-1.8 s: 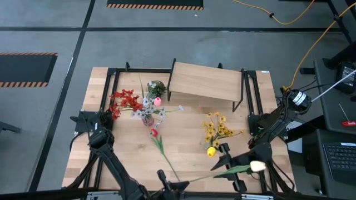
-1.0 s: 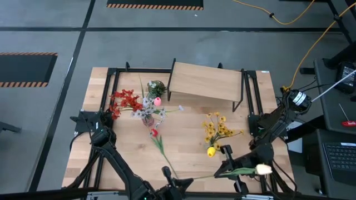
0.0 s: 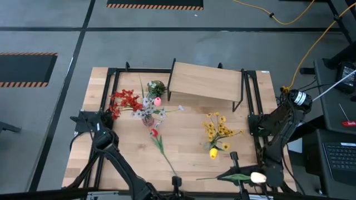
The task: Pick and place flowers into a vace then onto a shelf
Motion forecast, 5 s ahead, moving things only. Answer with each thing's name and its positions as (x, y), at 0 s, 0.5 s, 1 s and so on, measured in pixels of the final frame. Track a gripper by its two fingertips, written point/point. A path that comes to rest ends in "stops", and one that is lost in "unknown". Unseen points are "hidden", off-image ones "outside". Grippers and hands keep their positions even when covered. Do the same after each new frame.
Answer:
white tulip: (241, 178) (244, 171) (247, 164) (245, 154) (239, 146) (234, 144) (229, 143) (226, 142) stops
robot's left gripper: (194, 198)/(194, 198) outside outside outside (195, 184)/(195, 184) (193, 179)/(193, 179) (193, 180)/(193, 180) (193, 180)/(193, 180) (193, 180)/(193, 180) (192, 182)/(192, 183) (188, 184)/(188, 184)
robot's right gripper: (218, 179)/(218, 179) (222, 171)/(222, 171) (226, 161)/(226, 161) (228, 154)/(228, 154) (224, 143)/(224, 143) (221, 140)/(221, 140) (218, 141)/(218, 141) (216, 141)/(216, 141) (216, 141)/(216, 140) (216, 143)/(217, 141) (220, 145)/(222, 139)

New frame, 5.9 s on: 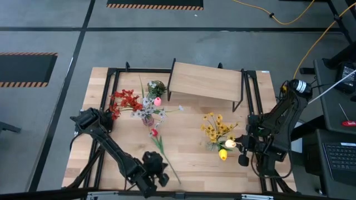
red tulip: (162, 149) (162, 149) (162, 149) (162, 149) (162, 149) (162, 149) (160, 149) (161, 146) (167, 147) (171, 155) (165, 154)
robot's left gripper: (168, 165)/(168, 165) (157, 154)/(157, 154) (159, 146)/(161, 146) (157, 146)/(163, 147) (156, 146)/(162, 146) (156, 149)/(161, 149) (155, 149)/(157, 149) (161, 146)/(161, 146) (166, 145)/(166, 145) (172, 155)/(172, 155) (167, 161)/(167, 161)
robot's right gripper: (228, 142)/(229, 141) (227, 139)/(227, 139) (227, 137)/(227, 137) stops

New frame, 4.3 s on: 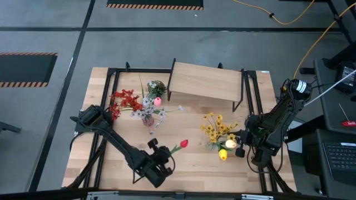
red tulip: (171, 152) (171, 159) (157, 148) (147, 136) (152, 126) (160, 138) (177, 164) (155, 151) (145, 134) (147, 121) (150, 114)
robot's left gripper: (171, 152)/(171, 152) (170, 159)/(170, 160) (156, 153)/(156, 154) (148, 134)/(148, 134) (148, 123)/(148, 123) (158, 138)/(158, 138) (174, 161)/(174, 161) (161, 148)/(161, 149) (147, 130)/(148, 130) (147, 119)/(147, 119) (150, 110)/(150, 110)
robot's right gripper: (227, 134)/(227, 134) (226, 136)/(226, 136) (225, 137)/(226, 137) (224, 136)/(225, 135) (223, 132)/(223, 132) (223, 132)/(223, 132) (223, 134)/(223, 134) (221, 139)/(221, 139) (220, 139)/(221, 139) (219, 136)/(220, 136) (219, 136)/(219, 135)

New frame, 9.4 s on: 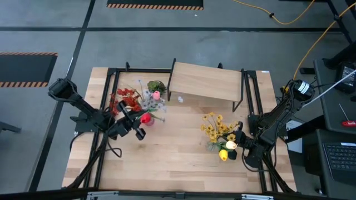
red tulip: (146, 117) (146, 115) (146, 114) (146, 112) (144, 115) (144, 117) (143, 121) (142, 123) (141, 122) (141, 124) (140, 126)
pink glass vase: (149, 119) (148, 120) (147, 121) (146, 122) (144, 125) stops
robot's left gripper: (148, 112)/(148, 112) (149, 110)/(149, 110) (147, 106)/(147, 106) (145, 111)/(145, 111) (145, 114)/(145, 114) (143, 115)/(143, 115) (141, 115)/(144, 120) (141, 115)/(145, 121) (140, 113)/(145, 120) (140, 117)/(143, 121) (138, 120)/(142, 127)

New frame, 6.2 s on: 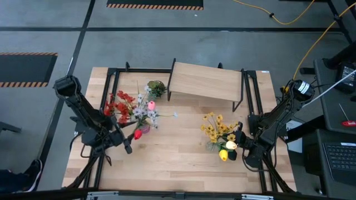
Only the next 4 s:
robot's left gripper: (137, 122)/(141, 130) (136, 125)/(140, 132) (137, 123)/(140, 130) (135, 128)/(138, 135) (134, 129)/(137, 136) (135, 130)/(137, 136) (139, 123)/(140, 125) (140, 123)/(140, 123) (139, 122)/(139, 122)

